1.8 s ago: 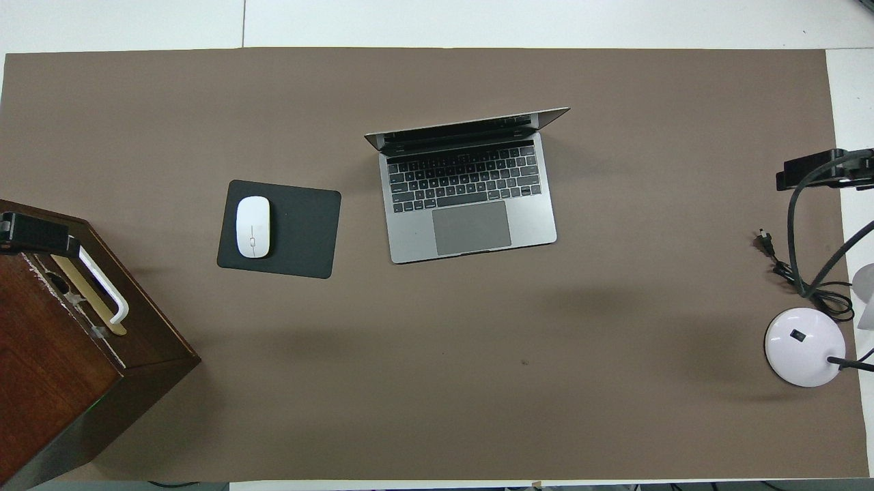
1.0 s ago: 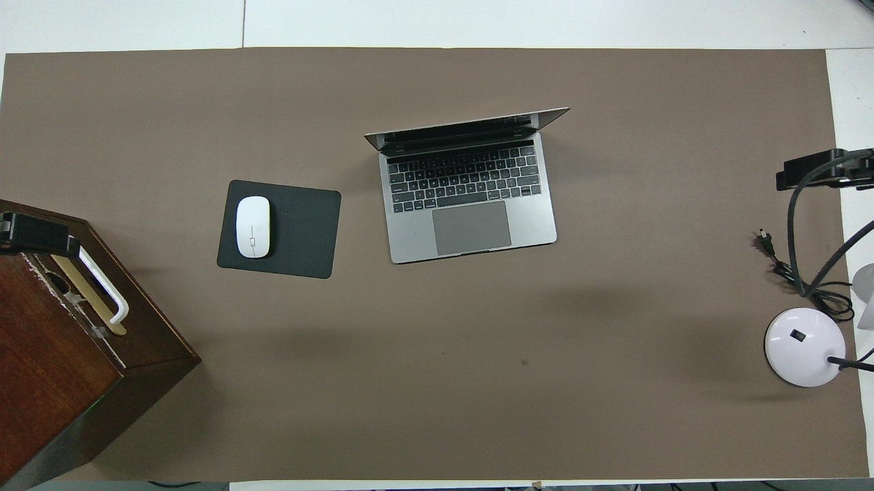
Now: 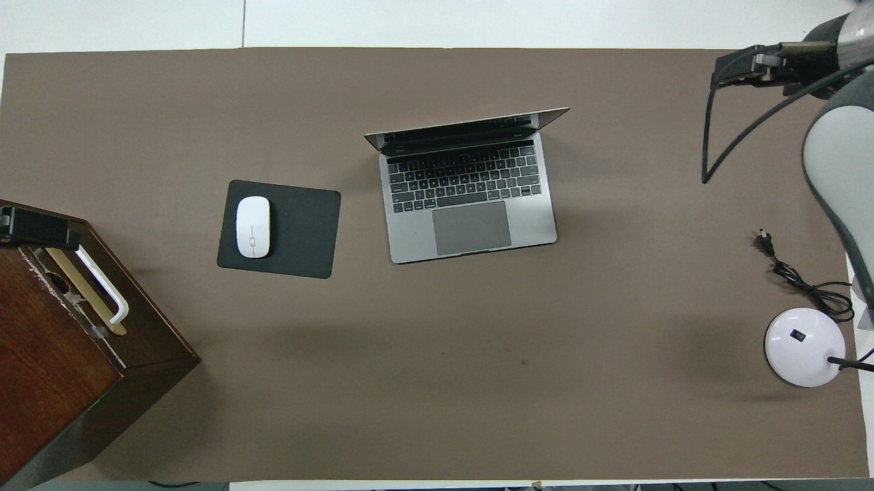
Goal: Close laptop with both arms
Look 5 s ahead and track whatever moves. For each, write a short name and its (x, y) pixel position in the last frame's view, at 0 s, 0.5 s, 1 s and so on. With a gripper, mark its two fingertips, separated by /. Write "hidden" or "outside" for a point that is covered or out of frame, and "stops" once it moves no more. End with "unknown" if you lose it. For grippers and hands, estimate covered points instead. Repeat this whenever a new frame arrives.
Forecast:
robot's left gripper: (67, 241)/outside (73, 220)/(14, 222) (66, 225)/(65, 225) (165, 230)/(164, 230) (236, 254)/(236, 253) (309, 266)/(308, 266) (364, 264)/(364, 264) (388, 258)/(387, 258) (394, 249)/(393, 249) (399, 238)/(399, 238) (398, 238)/(397, 238)
robot's right gripper: (784, 85)/(716, 79) (702, 61)/(657, 57) (673, 58)/(670, 58) (667, 62)/(666, 61) (627, 68)/(626, 68) (592, 87)/(591, 86) (593, 87)/(592, 87) (604, 61)/(603, 61) (609, 51)/(608, 51) (566, 63)/(565, 63) (534, 70)/(534, 70)

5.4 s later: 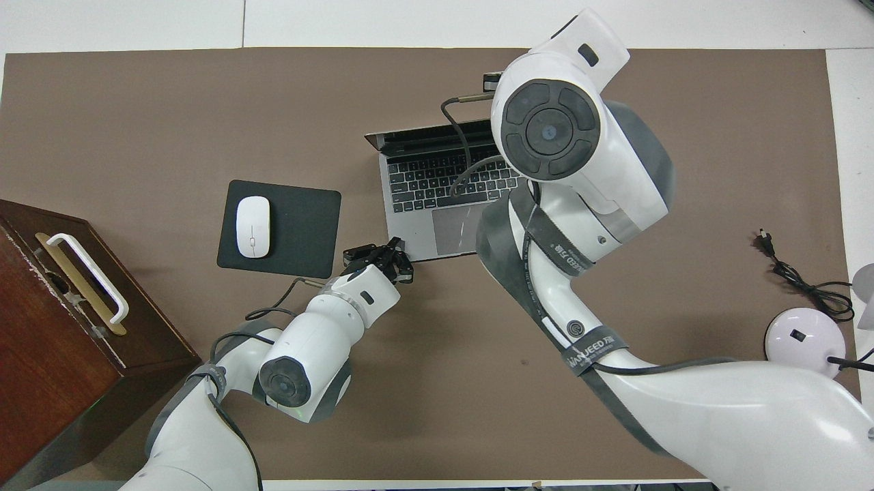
robot's right gripper: (533, 76)/(532, 76) (525, 67)/(524, 67) (502, 68)/(501, 68) (497, 70)/(496, 70) (491, 77)/(490, 77) (482, 96)/(482, 96) (467, 128)/(466, 127) (459, 149)/(458, 149) (468, 173)/(467, 172) (467, 195)/(466, 195) (465, 210)/(464, 210)

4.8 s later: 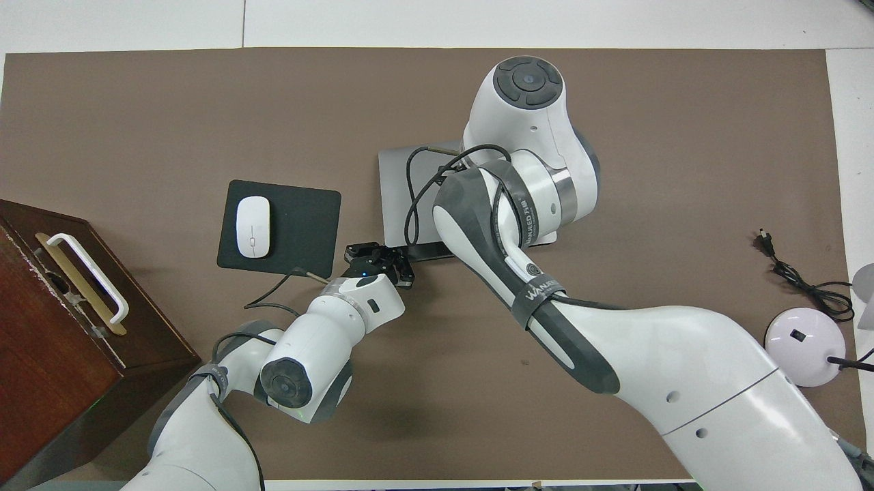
robot's left gripper: (399, 239)/(398, 239) (399, 239)/(398, 239) (399, 239)/(398, 239) (399, 239)/(398, 239) (399, 239)/(398, 239) (399, 239)/(398, 238) (398, 238)/(398, 238) (398, 239)/(398, 239) (388, 255)/(387, 255) (365, 266)/(365, 266) (257, 268)/(257, 268)
robot's right gripper: (467, 203)/(467, 203) (464, 214)/(464, 213) (464, 214)/(463, 214) (463, 215)/(463, 215) (465, 219)/(464, 219) (471, 221)/(471, 221) (489, 210)/(489, 210) (543, 186)/(543, 186) (597, 161)/(596, 161) (663, 145)/(615, 144) (754, 110)/(679, 116)

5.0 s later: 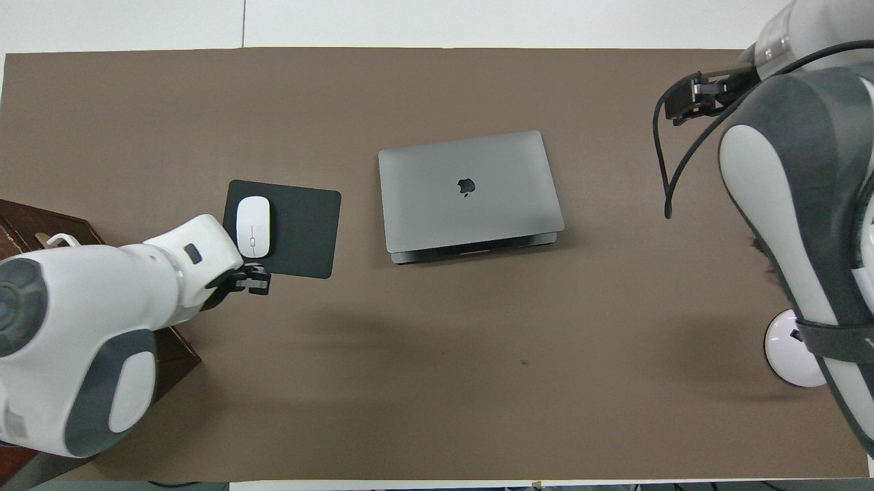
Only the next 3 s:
robot's left gripper: (257, 268)/(257, 268) (138, 259)/(138, 259) (95, 260)/(45, 260) (72, 239)/outside (74, 215)/(1, 219) (101, 219)/(30, 221) (101, 227)/(30, 232)
robot's right gripper: (754, 110)/(679, 116) (853, 135)/(772, 132) outside/(800, 152) outside/(852, 177) outside/(834, 178) outside/(817, 178) outside/(808, 177)

